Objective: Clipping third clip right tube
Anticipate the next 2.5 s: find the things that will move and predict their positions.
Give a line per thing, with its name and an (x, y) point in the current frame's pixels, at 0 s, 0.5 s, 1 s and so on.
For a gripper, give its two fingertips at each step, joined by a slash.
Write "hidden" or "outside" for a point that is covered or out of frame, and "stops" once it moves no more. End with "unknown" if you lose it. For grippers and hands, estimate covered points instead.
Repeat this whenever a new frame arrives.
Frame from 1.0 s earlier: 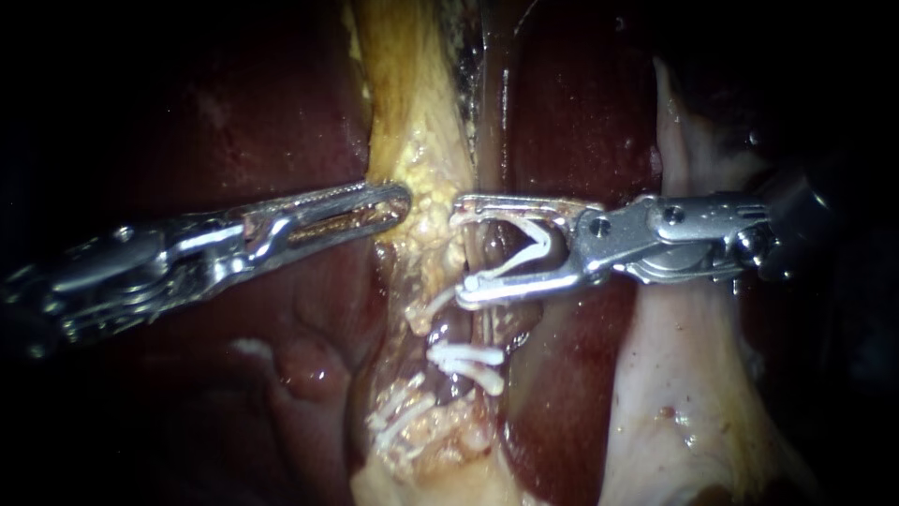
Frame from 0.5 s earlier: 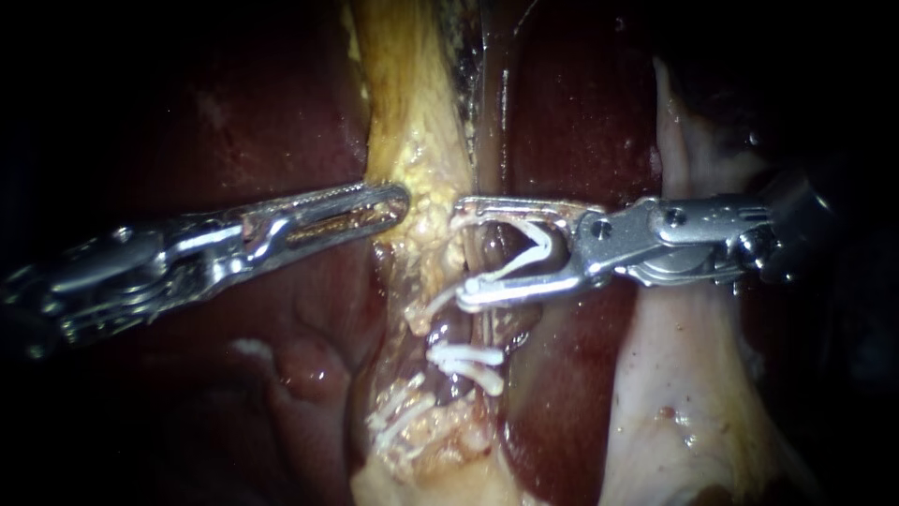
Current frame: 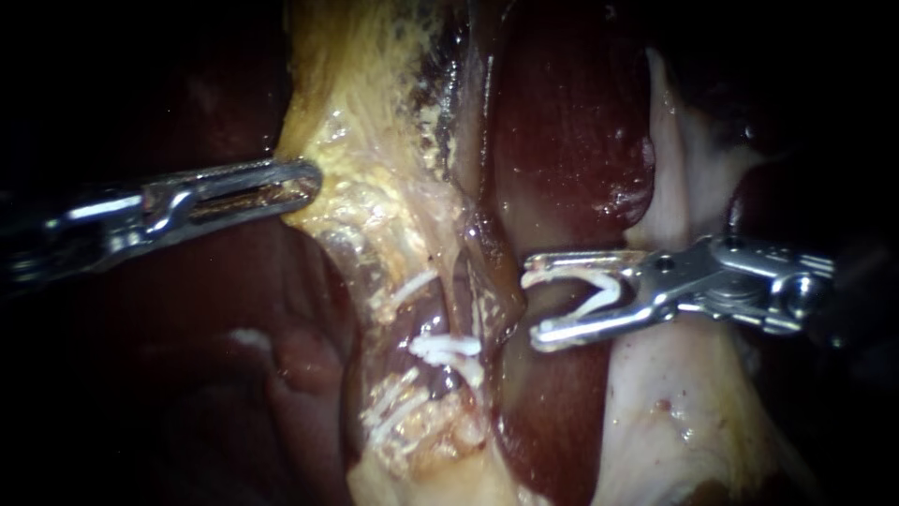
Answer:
white surgical clip: (576, 297) (505, 313) (474, 308) (451, 319) (440, 318) (437, 312)
left gripper: (317, 171)/(317, 186) (325, 186)/(324, 200) stops
right gripper: (525, 264)/(534, 342) (466, 286)/(461, 345) (440, 287)/(430, 334) (417, 308)/(409, 345) (402, 320)/(399, 332) (399, 315)/(398, 323)

